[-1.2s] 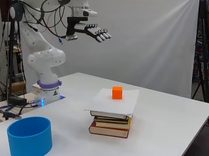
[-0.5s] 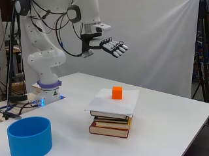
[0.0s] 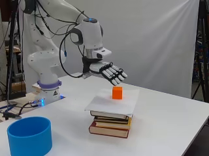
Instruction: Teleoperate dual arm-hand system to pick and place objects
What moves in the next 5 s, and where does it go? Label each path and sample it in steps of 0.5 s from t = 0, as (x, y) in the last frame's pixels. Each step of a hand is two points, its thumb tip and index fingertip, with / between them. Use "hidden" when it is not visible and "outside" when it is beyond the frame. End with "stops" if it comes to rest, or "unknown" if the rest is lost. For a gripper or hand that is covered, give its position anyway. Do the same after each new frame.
orange cube: (117, 93) (117, 93) (115, 92) (108, 90) (108, 90) (107, 90) (109, 77) (103, 61) (80, 71) (60, 87) (41, 103)
white sheet of paper: (114, 102) (114, 102) (114, 102) (114, 102) (114, 102) (112, 101) (109, 100) stops
five-fingered robot hand: (116, 72)/(127, 77) (122, 82)/(133, 85) (121, 82)/(130, 84) (117, 73)/(126, 76) (112, 70)/(123, 73) (108, 82)/(115, 85) (112, 76)/(114, 80) (108, 62)/(108, 64) (88, 73)/(86, 74) (69, 88)/(65, 91) (51, 104)/(44, 109)

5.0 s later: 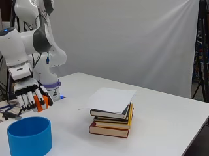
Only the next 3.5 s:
orange cube: (41, 103) (35, 103) (41, 100) (43, 103) (32, 118) (28, 136) stops
five-fingered robot hand: (51, 104)/(44, 109) (45, 104)/(38, 109) (51, 102)/(44, 106) (52, 104)/(45, 109) (46, 104)/(31, 113) (60, 86)/(40, 97) (81, 42)/(74, 43) (88, 10)/(88, 2)

